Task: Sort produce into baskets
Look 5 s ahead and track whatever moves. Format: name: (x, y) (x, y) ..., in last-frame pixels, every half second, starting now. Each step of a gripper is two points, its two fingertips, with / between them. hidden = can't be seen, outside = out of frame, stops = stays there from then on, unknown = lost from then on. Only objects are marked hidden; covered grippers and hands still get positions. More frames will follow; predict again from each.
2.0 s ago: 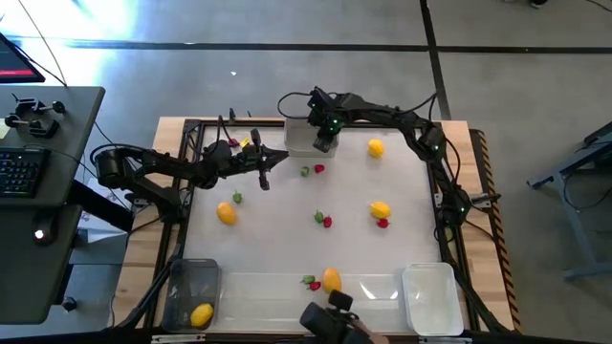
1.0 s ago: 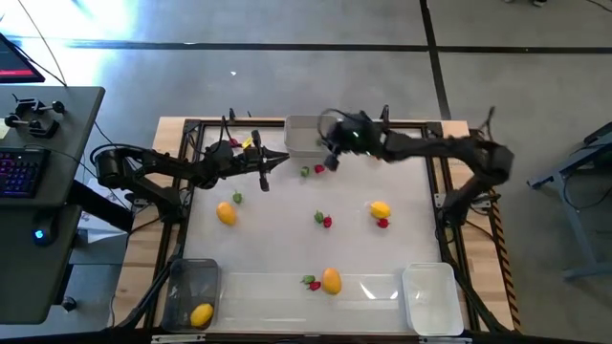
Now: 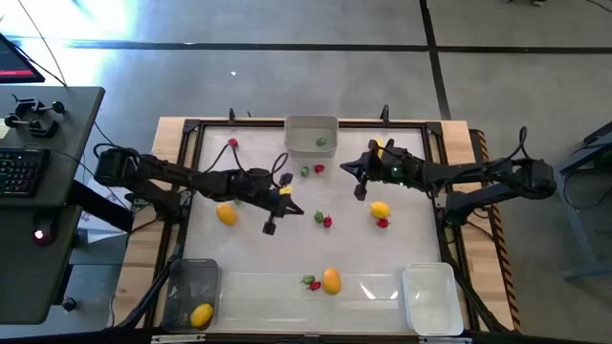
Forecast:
small green pepper: (305, 171) (305, 171) (305, 171) (305, 171) (305, 171) (305, 171) (305, 171) (305, 171) (309, 180) (317, 196) (324, 211)
small red pepper: (319, 168) (319, 168) (319, 168) (319, 168) (319, 168) (319, 168) (319, 168) (319, 168) (325, 176) (334, 189) (342, 202)
robot's left gripper: (304, 213)/(304, 213) (304, 203)/(304, 203) (301, 200)/(301, 200) (301, 200)/(301, 200) (301, 197)/(301, 197) (299, 195)/(299, 195) (294, 185)/(294, 185) stops
robot's right gripper: (340, 167)/(340, 167) (339, 175)/(339, 175) (339, 174)/(339, 174) (339, 174)/(339, 174) (336, 171)/(336, 171) (322, 152)/(323, 152) (327, 136)/(327, 136) (334, 129)/(339, 125) (334, 130)/(341, 127) (335, 125)/(336, 125) (340, 120)/(340, 120)

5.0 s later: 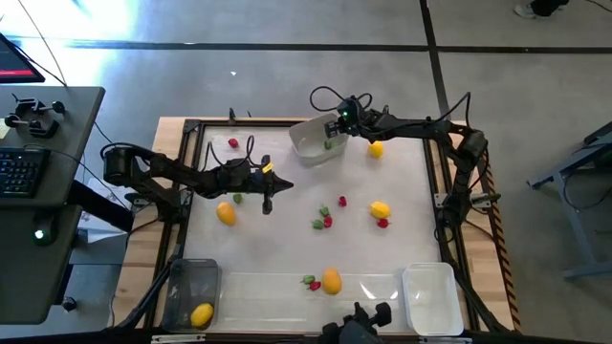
robot's left gripper: (293, 185)/(293, 185) (301, 179)/(301, 179) (305, 157)/(305, 157) (302, 152)/(302, 152) (296, 161)/(296, 161) (295, 190)/(295, 190) (289, 197)/(289, 197) (287, 196)/(287, 196) (287, 196)/(287, 196) (288, 191)/(288, 191) (294, 188)/(294, 188)
robot's right gripper: (340, 120)/(340, 120) (339, 120)/(343, 120) (337, 112)/(345, 110) (338, 130)/(338, 130) (335, 151)/(335, 151) (341, 196)/(342, 193) (340, 213)/(342, 200) (341, 207)/(342, 197) (339, 204)/(339, 202) (362, 236)/(363, 233) (408, 272)/(411, 269)

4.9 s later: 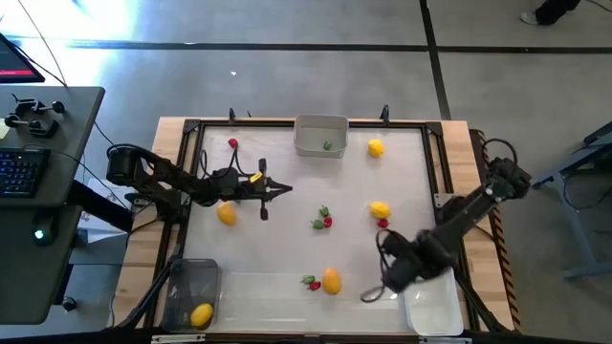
robot's right gripper: (401, 267)/(403, 264) (415, 276)/(418, 273) (418, 286)/(421, 284) (425, 284)/(428, 282) (425, 278)/(428, 275) (423, 283)/(425, 279) (427, 284)/(432, 277) (425, 285)/(432, 277) (410, 256)/(411, 255) (383, 225)/(383, 225) (360, 199)/(360, 199)

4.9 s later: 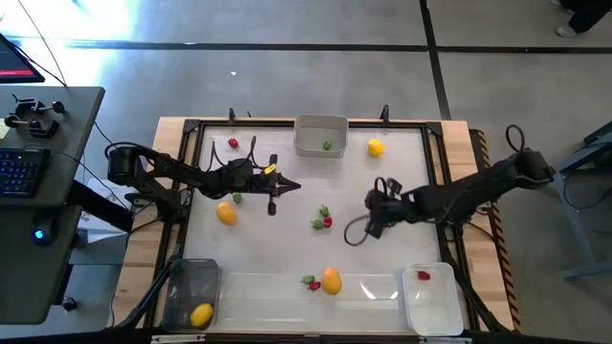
robot's left gripper: (301, 187)/(301, 187) (303, 182)/(303, 182) (301, 183)/(301, 183) (301, 189)/(301, 189) (297, 199)/(297, 199) stops
robot's right gripper: (365, 205)/(365, 205) (352, 181)/(352, 181) (345, 190)/(348, 182) (330, 208)/(334, 197) (322, 211)/(328, 202) (320, 214)/(326, 206) (322, 209)/(325, 206) (317, 179)/(320, 175) (321, 132)/(324, 129) stops

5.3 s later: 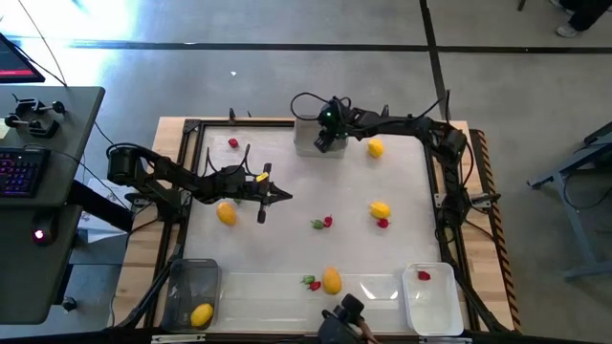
orange-yellow mango: (227, 213) (227, 213) (227, 213) (227, 213) (227, 213) hidden hidden hidden hidden hidden (238, 244)
robot's left gripper: (292, 197)/(292, 197) (292, 197)/(292, 197) (291, 198)/(291, 198) (293, 202)/(293, 202) (264, 210)/(264, 211) (237, 213)/(233, 223) (233, 206)/(225, 220) (231, 205)/(222, 218) (228, 208)/(221, 221) (238, 218)/(231, 230) (239, 237)/(235, 251)
robot's right gripper: (320, 135)/(326, 127) (321, 128)/(323, 124) (321, 139)/(321, 139) (336, 163)/(336, 163) (335, 176)/(335, 176) stops

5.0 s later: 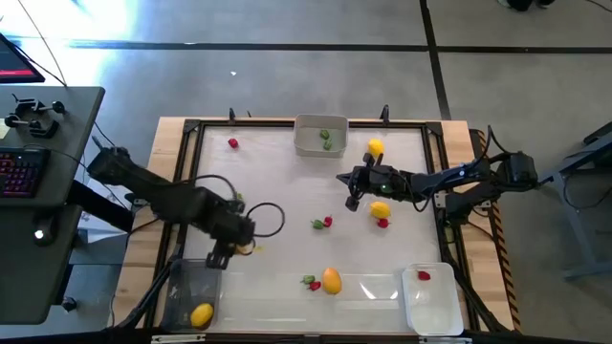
orange-yellow mango: (238, 244) (206, 276) (197, 272) (196, 283) (193, 295) (188, 297) (186, 296) hidden hidden hidden hidden
robot's left gripper: (239, 237)/(235, 251) (205, 267)/(205, 282) (195, 261)/(196, 276) (195, 275)/(195, 289) (197, 289)/(200, 302) (193, 288)/(195, 300) (190, 286)/(195, 300) (186, 286)/(189, 302) (202, 276)/(202, 284) (195, 275)/(195, 275) (196, 303)/(196, 303)

